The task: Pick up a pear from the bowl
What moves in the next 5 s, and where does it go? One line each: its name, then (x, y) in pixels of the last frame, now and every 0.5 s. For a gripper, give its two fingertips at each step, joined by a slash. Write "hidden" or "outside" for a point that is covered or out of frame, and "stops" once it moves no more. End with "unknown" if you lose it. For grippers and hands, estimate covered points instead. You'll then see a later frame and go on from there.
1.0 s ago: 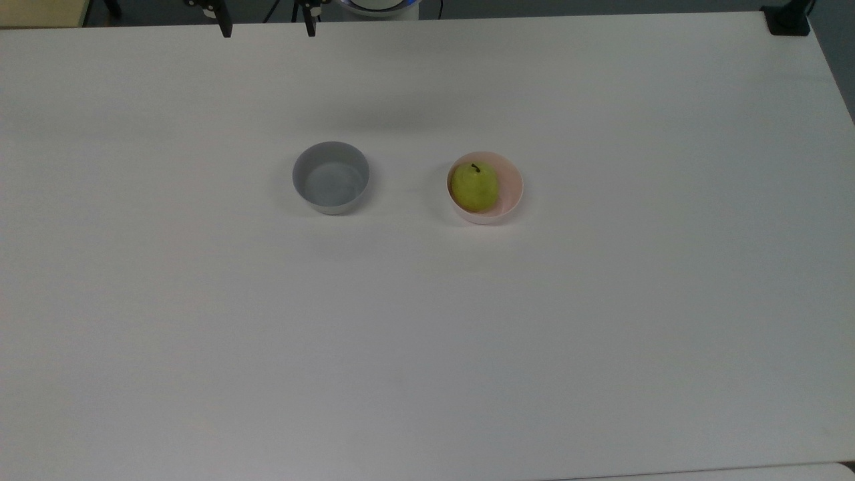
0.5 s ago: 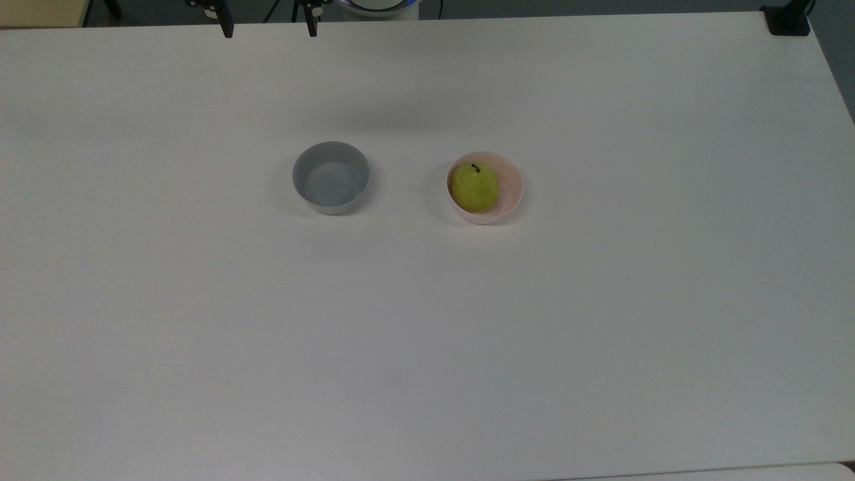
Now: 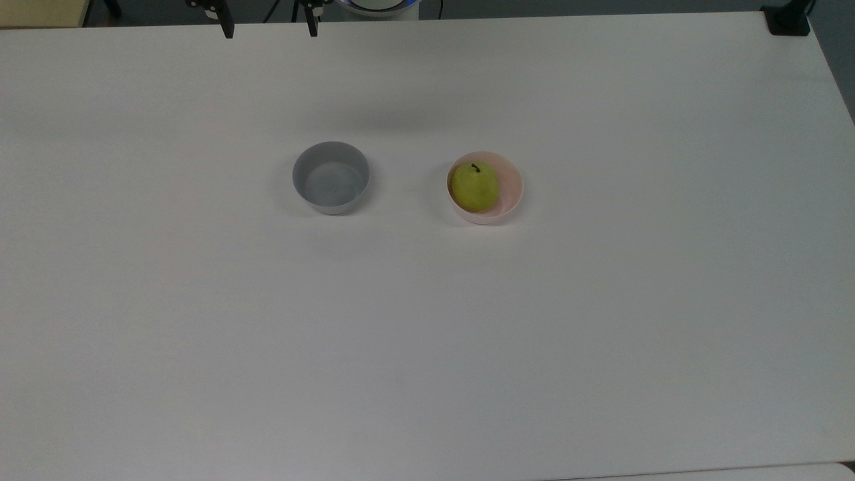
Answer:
green pear: (476, 187) (476, 187) (476, 187) (476, 187) (476, 187) (476, 187) (477, 187) (480, 185) (468, 170) (407, 132) (306, 120)
gripper: (233, 33)/(310, 32) (247, 52)/(320, 35) (317, 54)/(383, 28) (412, 107)/(475, 89) (441, 159)/(499, 145) (458, 181)/(512, 169) (465, 189)/(503, 180) (463, 190)/(499, 182) (454, 177)/(493, 169) (396, 132)/(440, 123) (263, 108)/(309, 95)

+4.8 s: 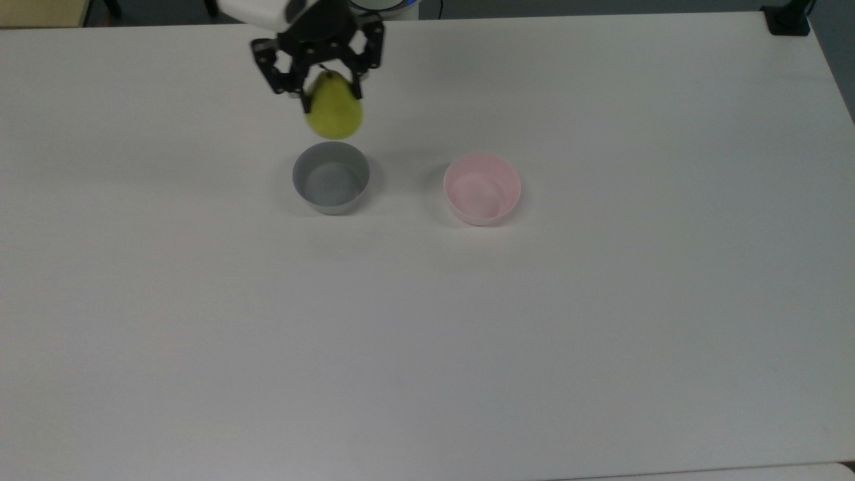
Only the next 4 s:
green pear: (333, 106) (255, 147) (213, 193) (205, 217) (208, 222) stops
gripper: (304, 107)/(351, 95) (218, 135)/(263, 123) (184, 205)/(227, 199) (181, 220)/(221, 215) (183, 223)/(222, 218) (174, 221)/(228, 215) (160, 192)/(224, 186) (178, 73)/(250, 75) (221, 7)/(297, 8)

